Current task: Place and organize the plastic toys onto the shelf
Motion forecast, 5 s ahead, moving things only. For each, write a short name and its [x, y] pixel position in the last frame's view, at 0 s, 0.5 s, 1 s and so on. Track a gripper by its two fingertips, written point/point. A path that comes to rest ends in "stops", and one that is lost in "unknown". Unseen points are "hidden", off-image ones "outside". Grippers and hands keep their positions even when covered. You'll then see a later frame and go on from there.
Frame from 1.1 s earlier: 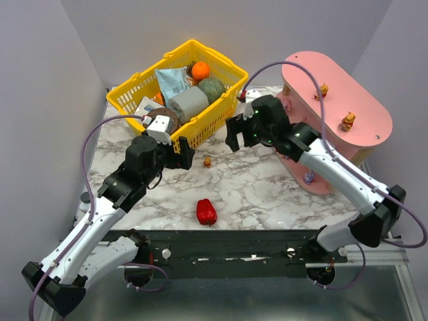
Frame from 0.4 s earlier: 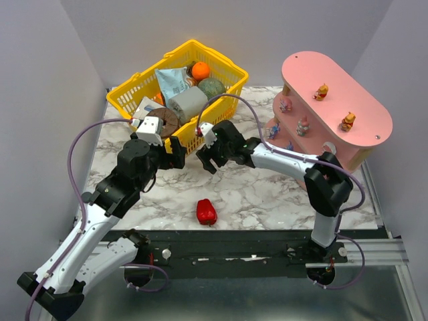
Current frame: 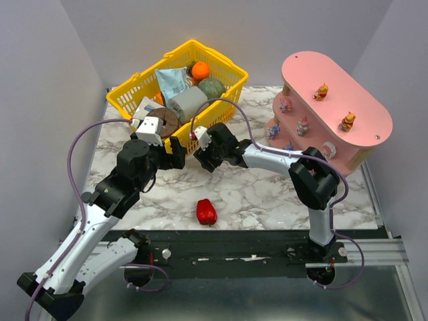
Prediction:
small yellow bear toy in red shirt: hidden hidden [207, 161] hidden [272, 91] hidden hidden hidden [298, 75] stops
robot's left gripper: [161, 145]/[185, 148] [161, 145]/[186, 148] [161, 145]/[186, 148] [164, 146]/[188, 149] [168, 147]/[192, 150] [171, 147]/[193, 152] stops
robot's right gripper: [202, 167]/[209, 156] [205, 165]/[209, 160] [206, 164]/[209, 160] [228, 114]/[233, 110] [271, 91]/[278, 89] [296, 81]/[303, 79] [299, 77]/[306, 76] [299, 74]/[306, 72] [297, 74]/[304, 73] [293, 73]/[305, 70] [294, 69]/[307, 66]

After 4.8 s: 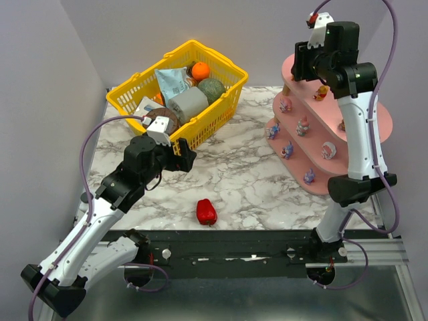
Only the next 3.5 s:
robot's left gripper: [173, 148]/[195, 153] [172, 148]/[195, 153] [172, 149]/[195, 154] [172, 149]/[195, 154] [172, 149]/[195, 154] [172, 149]/[195, 154] [171, 142]/[194, 147] [165, 137]/[189, 141]
robot's right gripper: [293, 70]/[306, 67] [301, 70]/[305, 69] [297, 79]/[297, 79] [293, 80]/[293, 80] [291, 78]/[291, 78] [289, 77]/[289, 77] [290, 89]/[313, 85] [303, 108]/[328, 102]

